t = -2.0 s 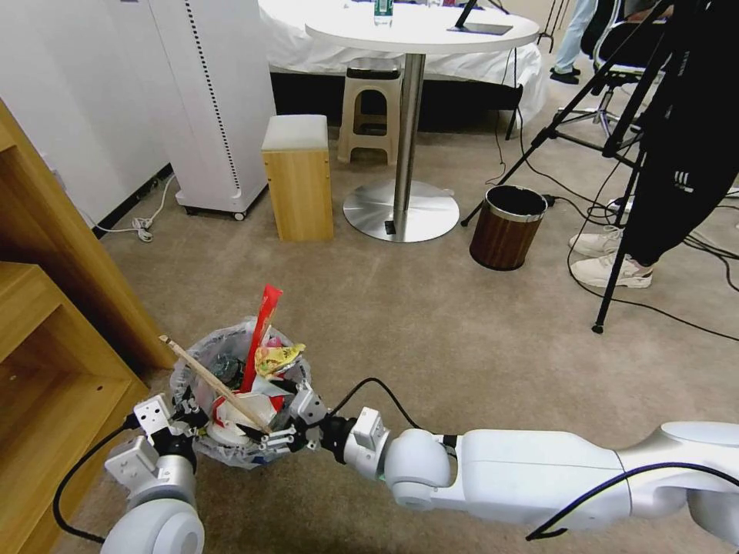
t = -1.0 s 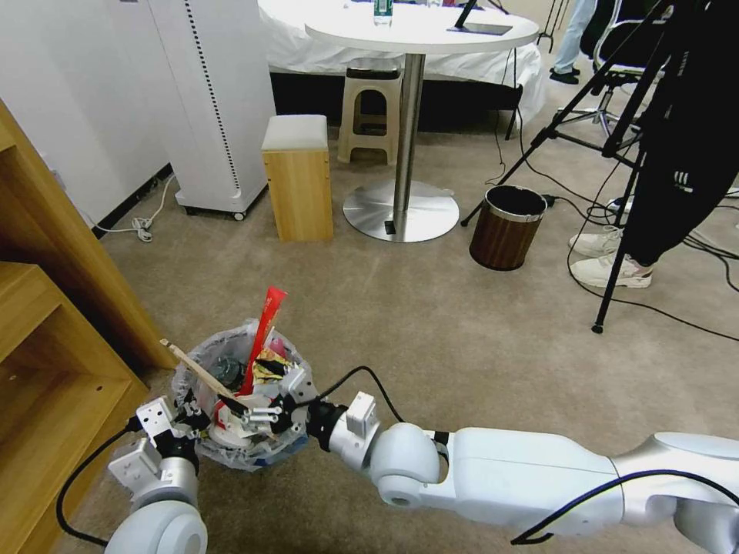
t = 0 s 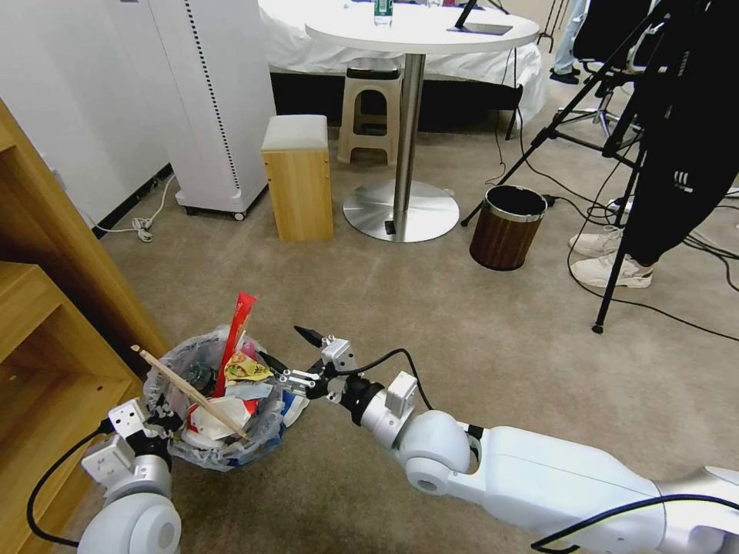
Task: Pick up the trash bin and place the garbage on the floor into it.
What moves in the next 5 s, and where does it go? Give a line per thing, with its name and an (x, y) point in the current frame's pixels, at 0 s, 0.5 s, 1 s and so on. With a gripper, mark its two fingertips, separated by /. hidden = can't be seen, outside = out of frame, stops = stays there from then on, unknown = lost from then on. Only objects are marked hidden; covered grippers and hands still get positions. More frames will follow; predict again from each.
blue trash bin with plastic liner: (215, 399) (202, 403) (200, 405) (192, 413) (184, 421) (179, 440) (178, 456) stops
robot's left gripper: (161, 397)/(161, 396) (147, 398)/(147, 398) (145, 399)/(145, 399) (136, 403)/(137, 402) (123, 407)/(123, 407) (118, 431)/(118, 430) (119, 438)/(119, 438) (117, 438)/(118, 438) stops
robot's right gripper: (298, 330)/(264, 355) (325, 317)/(293, 339) (392, 309)/(361, 328) (436, 318)/(400, 338) (453, 322)/(416, 341) (464, 329)/(422, 348) (485, 337)/(441, 357) (487, 340)/(443, 359) (473, 341)/(430, 360) stops

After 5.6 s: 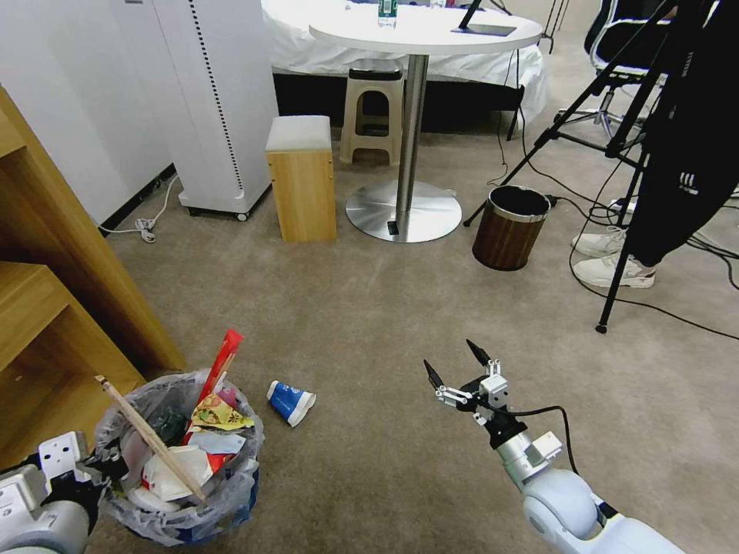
blue trash bin with plastic liner: (179, 458) (180, 458) (180, 458) (181, 458) (181, 458) (181, 457) (182, 456) (187, 457) (191, 458) (199, 458) (203, 453)
blue and white paper cup: (291, 403) (291, 403) (294, 402) (308, 398) (321, 395) (333, 393) (339, 392) (339, 396) (339, 412) stops
robot's left gripper: (116, 443)/(116, 442) (117, 443)/(118, 442) (117, 442)/(118, 442) (118, 443)/(119, 442) (117, 442)/(118, 442) (118, 442)/(119, 442) (118, 440)/(119, 440) (124, 440)/(125, 440) (129, 443)/(129, 442) (143, 441)/(144, 441) (143, 438)/(144, 438)
robot's right gripper: (468, 342)/(425, 363) (466, 341)/(424, 361) (466, 340)/(424, 360) (468, 341)/(426, 362) (471, 341)/(428, 362) (473, 342)/(431, 363) (474, 342)/(431, 364) (476, 342)/(434, 364) (470, 338)/(428, 360) (454, 350)/(419, 364) (422, 362)/(390, 375)

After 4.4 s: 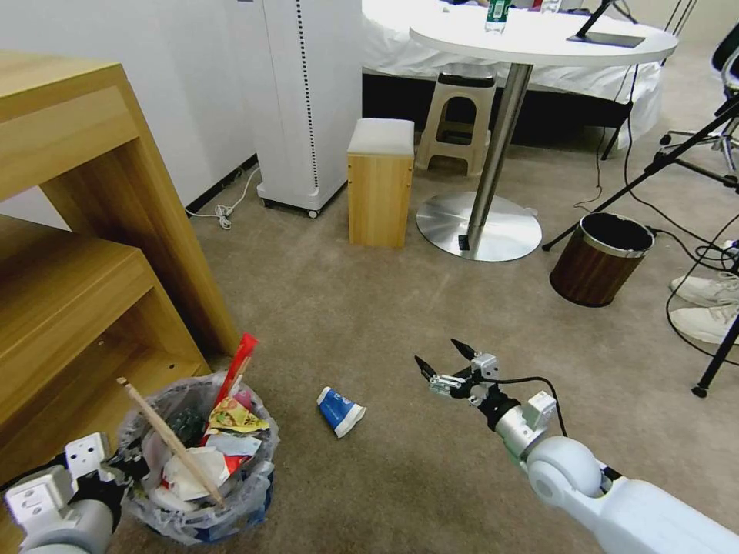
blue trash bin with plastic liner: (197, 459) (203, 454) (203, 449) (206, 444) (206, 441) (206, 437) (207, 435) (206, 436) (208, 440) stops
blue and white paper cup: (339, 412) (339, 412) (339, 412) (339, 412) (339, 410) (338, 407) (346, 397) (350, 347) (282, 324) (250, 360) (226, 390)
robot's left gripper: (140, 440)/(141, 440) (143, 438)/(144, 438) (144, 436)/(145, 435) (146, 432)/(146, 431) (146, 428)/(146, 428) (146, 425)/(147, 424) (148, 423)/(148, 423) (147, 423)/(148, 422) (150, 427)/(151, 427) stops
robot's right gripper: (455, 344)/(419, 360) (431, 361)/(398, 373) (398, 379)/(368, 394) (372, 393)/(343, 410) (365, 401)/(337, 419) (358, 401)/(345, 409) (359, 401)/(359, 401) (371, 361)/(371, 361) (304, 332)/(304, 332) (271, 365)/(270, 365) (259, 394)/(259, 394)

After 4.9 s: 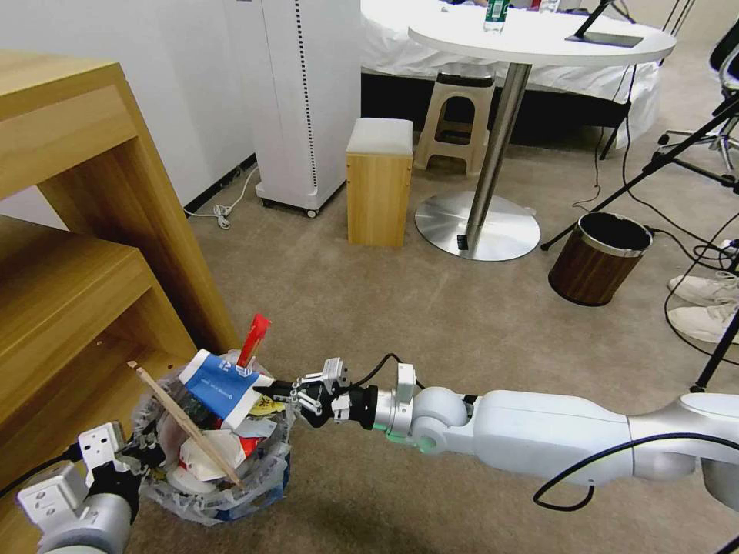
blue trash bin with plastic liner: (211, 441) (214, 441) (216, 439) (217, 452) (218, 465) (218, 476) (213, 476) (208, 477) (203, 479) stops
blue and white paper cup: (225, 388) (227, 398) (221, 398) (222, 411) (223, 425) (223, 436) (215, 438) (208, 440) (202, 442) stops
robot's left gripper: (153, 425)/(153, 425) (157, 423)/(158, 423) (158, 424)/(159, 423) (153, 426)/(154, 426) (150, 447)/(151, 446) (160, 458)/(161, 458) (158, 459)/(159, 458) (137, 474)/(167, 457) (106, 467)/(165, 436) (110, 458)/(168, 427) (100, 434)/(158, 406)
robot's right gripper: (258, 390)/(258, 390) (259, 398)/(259, 398) (249, 394)/(243, 406) (249, 381)/(228, 422) (304, 283)/(272, 322) (427, 263)/(395, 291) (426, 262)/(394, 290) (418, 266)/(386, 294) (409, 268)/(376, 298) (401, 272)/(368, 302) (391, 280)/(358, 309)

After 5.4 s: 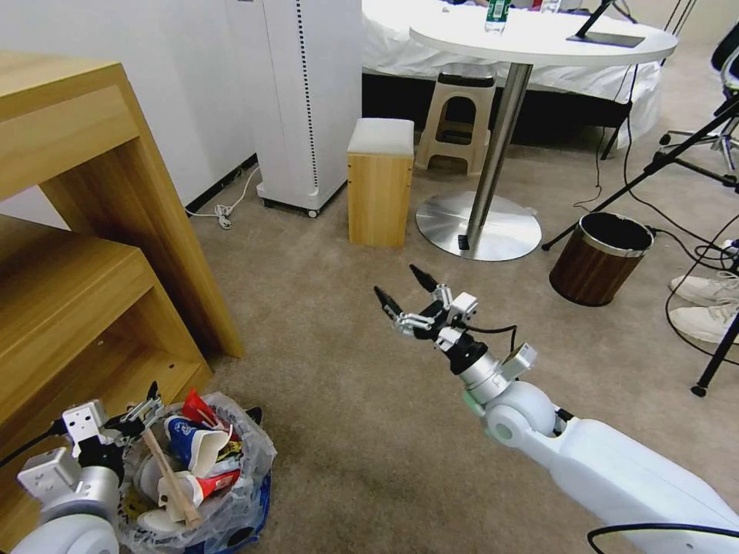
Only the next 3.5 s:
robot's left gripper: (98, 406)/(158, 385) (99, 392)/(163, 375) (108, 384)/(174, 370) (102, 383)/(173, 368) (91, 390)/(166, 375) (104, 372)/(177, 363) (114, 350)/(188, 344) (116, 352)/(188, 345)
robot's right gripper: (416, 266)/(380, 287) (498, 234)/(452, 238) (590, 250)/(537, 243) (618, 314)/(562, 311) (628, 305)/(570, 299) (664, 282)/(598, 276) (677, 273)/(607, 261) (670, 275)/(600, 264)

